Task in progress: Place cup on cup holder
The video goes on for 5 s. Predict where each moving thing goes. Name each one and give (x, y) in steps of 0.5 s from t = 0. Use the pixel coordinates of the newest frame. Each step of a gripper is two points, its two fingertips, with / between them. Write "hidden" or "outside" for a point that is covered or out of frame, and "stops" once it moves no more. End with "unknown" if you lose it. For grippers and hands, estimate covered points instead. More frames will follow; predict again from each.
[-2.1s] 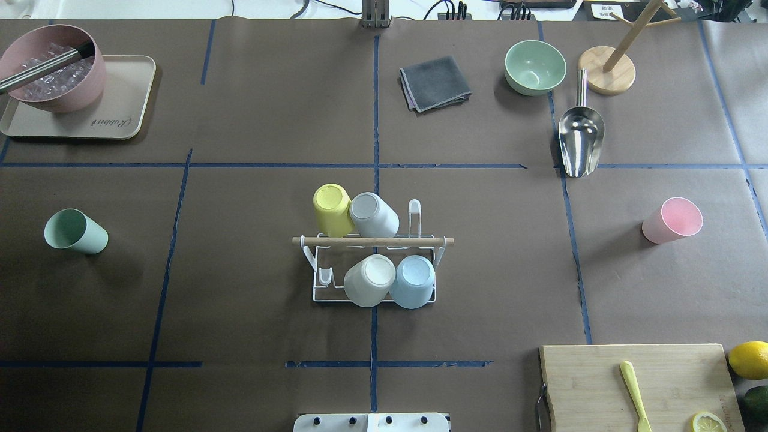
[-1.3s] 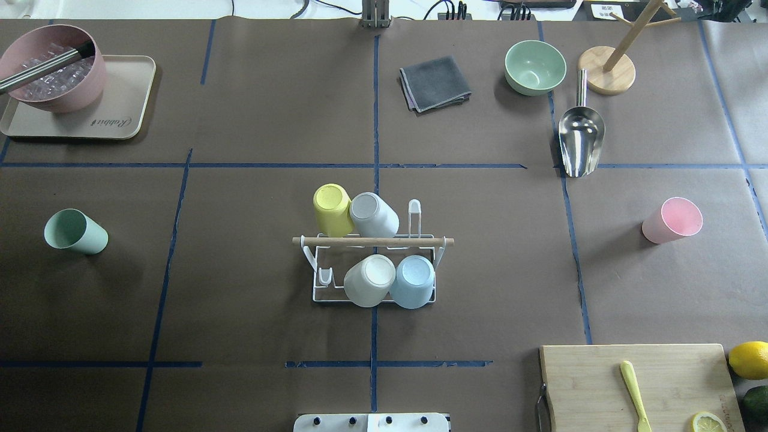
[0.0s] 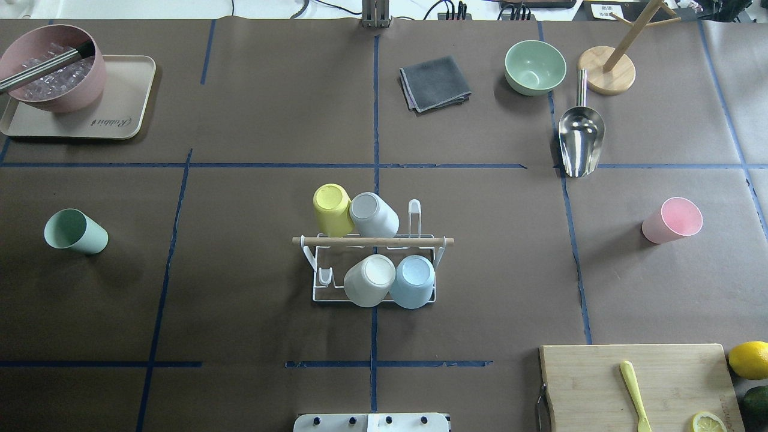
robot's left gripper: outside (11, 114)/(57, 138) (34, 127)/(79, 153) (52, 157)/(94, 183) (58, 171)/(95, 197) (79, 165)/(116, 188) (74, 177)/(112, 199) (74, 193)/(113, 211) (67, 205)/(107, 223) (62, 217)/(102, 234) (54, 227)/(96, 242)
robot's right gripper: outside outside (727, 139)/outside (692, 148)/(738, 151) (653, 174)/(697, 176) (647, 189)/(689, 190) (652, 199)/(693, 198) (648, 204)/(689, 203) (647, 212)/(688, 210) (641, 224)/(681, 221) (641, 236)/(681, 232)

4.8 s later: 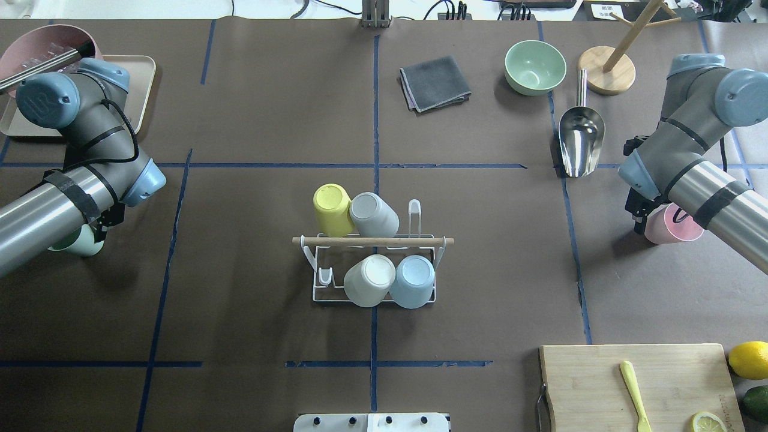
mint green cup: (74, 234) (71, 235) (70, 235) (69, 233) (79, 206) (144, 161) (175, 154) (203, 152) (225, 148) (258, 146) (299, 206)
pink cup: (674, 222) (680, 225) (682, 226) (692, 196) (722, 153) (699, 121) (667, 100) (634, 80) (597, 65) (541, 77) (472, 104)
robot's left gripper: (56, 224)/(98, 240) (51, 233)/(94, 247) (58, 240)/(98, 252) (62, 243)/(95, 250) (88, 200)/(119, 212) (154, 156)/(176, 174) (195, 144)/(213, 166) (232, 138)/(249, 159) (236, 134)/(246, 162) (273, 126)/(282, 163) (314, 190)/(324, 230)
robot's right gripper: (640, 234)/(679, 230) (647, 240)/(684, 233) (653, 242)/(681, 236) (662, 209)/(691, 202) (682, 159)/(711, 151) (660, 129)/(685, 119) (626, 114)/(644, 100) (598, 99)/(613, 81) (566, 80)/(578, 57) (512, 89)/(524, 64) (443, 116)/(457, 89)

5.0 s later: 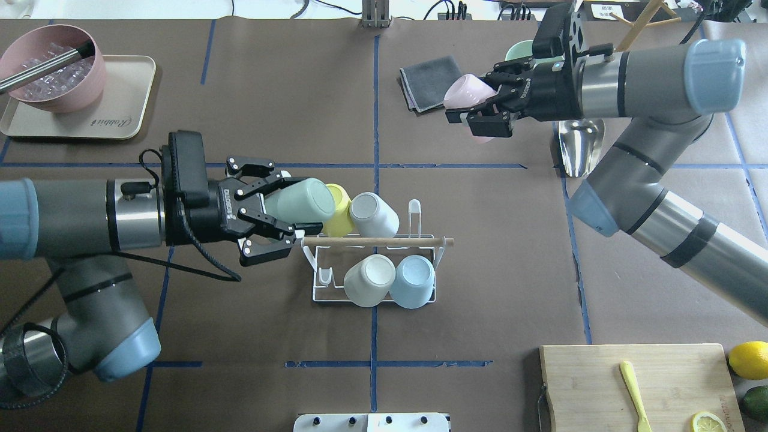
mint green cup: (299, 204) (308, 243) (307, 246) (316, 245) (322, 252) (321, 252) (318, 251) (321, 264) (323, 288) stops
pink cup: (474, 104) (436, 102) (402, 153) (395, 186) (404, 198) (407, 200) (415, 214) stops
robot's left gripper: (312, 186)/(322, 226) (324, 230)/(332, 274) (319, 223)/(329, 264) (330, 225)/(342, 263) (333, 232)/(345, 270) (332, 233)/(344, 271) (329, 232)/(341, 268) (326, 235)/(340, 279) (322, 236)/(338, 286) (323, 216)/(341, 272) (315, 148)/(346, 203)
robot's right gripper: (447, 115)/(461, 88) (397, 120)/(416, 89) (374, 171)/(391, 135) (370, 204)/(385, 169) (379, 212)/(394, 177) (383, 219)/(403, 172) (391, 202)/(411, 153) (413, 156)/(434, 108) (430, 150)/(452, 106) (473, 139)/(499, 101) (531, 135)/(566, 104)

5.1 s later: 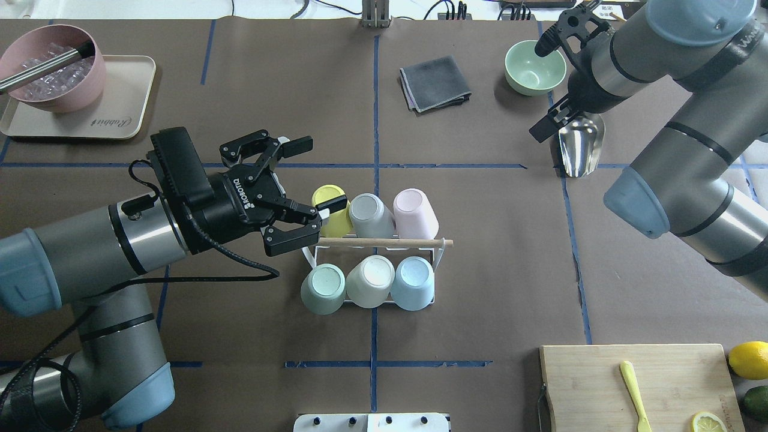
robot's left gripper: (312, 138)/(345, 192) (257, 104)/(297, 153) (183, 107)/(225, 148) (92, 125)/(132, 148) outside/(29, 159) outside outside outside outside stops
robot's right gripper: (539, 137)/(575, 107) (589, 147)/(628, 123) (701, 155)/(747, 142) outside outside outside outside stops

